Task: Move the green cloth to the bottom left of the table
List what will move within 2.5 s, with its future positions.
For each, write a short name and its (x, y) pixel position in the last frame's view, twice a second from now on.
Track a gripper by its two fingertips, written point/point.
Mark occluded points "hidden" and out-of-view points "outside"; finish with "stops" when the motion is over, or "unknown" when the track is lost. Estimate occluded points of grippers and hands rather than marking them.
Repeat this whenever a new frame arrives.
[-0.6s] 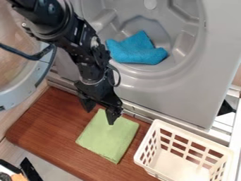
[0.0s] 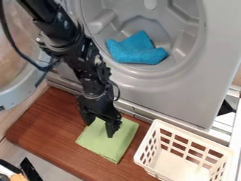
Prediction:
green cloth: (108, 136) (108, 136) (108, 136) (101, 128) (83, 118) (71, 113)
black robot gripper: (88, 125)/(110, 137) (97, 133)/(118, 146) (100, 136)/(119, 149) (93, 129)/(112, 139) (76, 121)/(96, 129) (63, 117)/(83, 123)

